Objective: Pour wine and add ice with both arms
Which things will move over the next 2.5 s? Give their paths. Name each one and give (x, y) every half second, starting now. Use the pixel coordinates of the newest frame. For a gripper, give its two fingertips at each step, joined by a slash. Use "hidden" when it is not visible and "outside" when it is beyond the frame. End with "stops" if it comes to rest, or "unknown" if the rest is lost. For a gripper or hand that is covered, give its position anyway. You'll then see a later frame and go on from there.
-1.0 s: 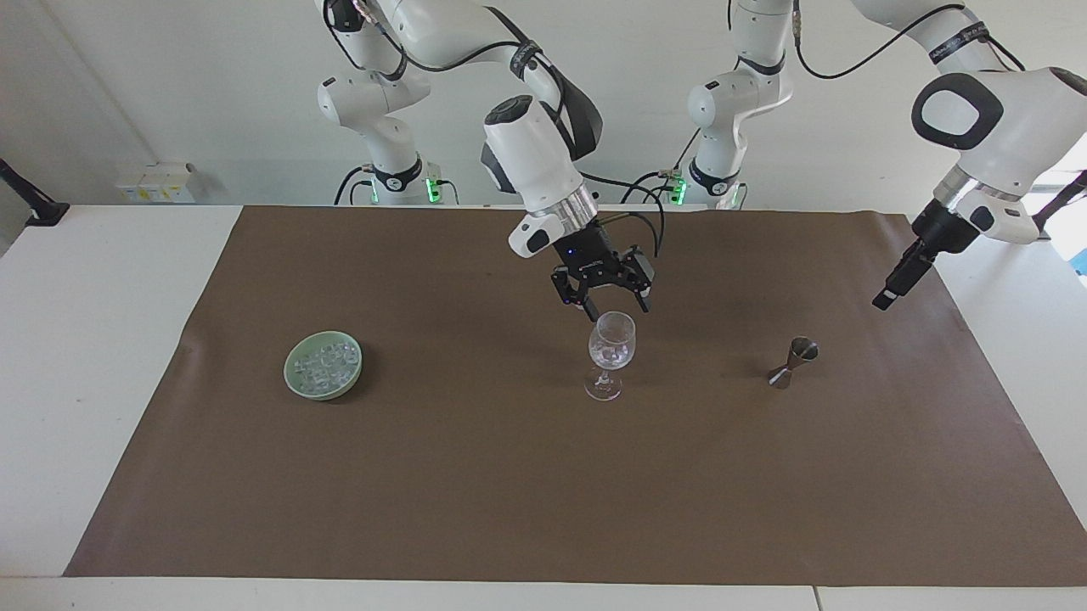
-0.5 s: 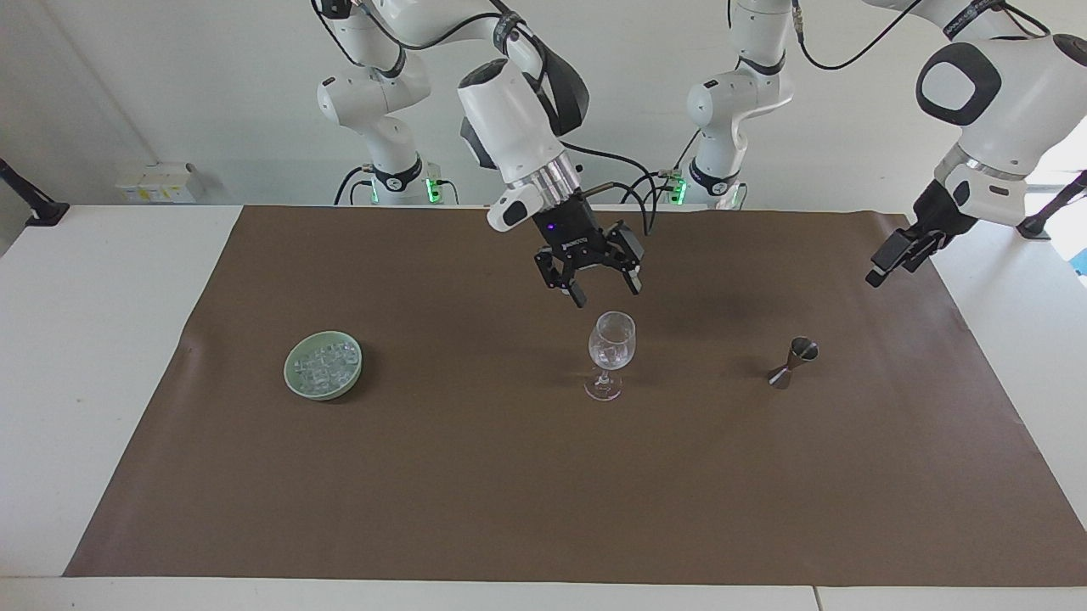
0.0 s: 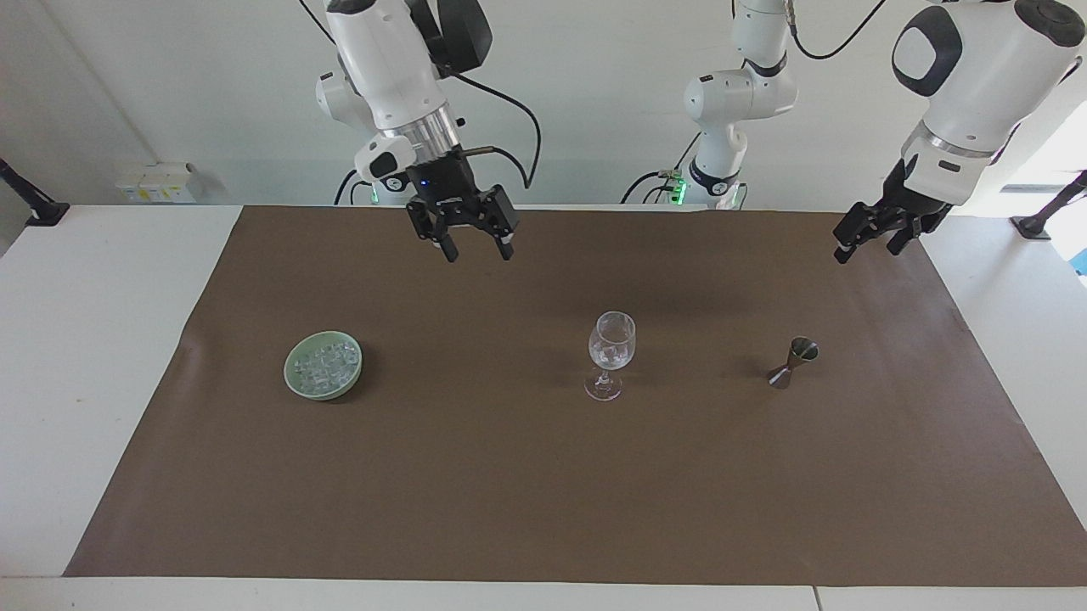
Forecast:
robot's right gripper: (453, 259)/(504, 257) (311, 194)/(368, 195) (264, 163)/(330, 165) (270, 187)/(336, 189) (276, 184)/(341, 187) (279, 186)/(343, 188)

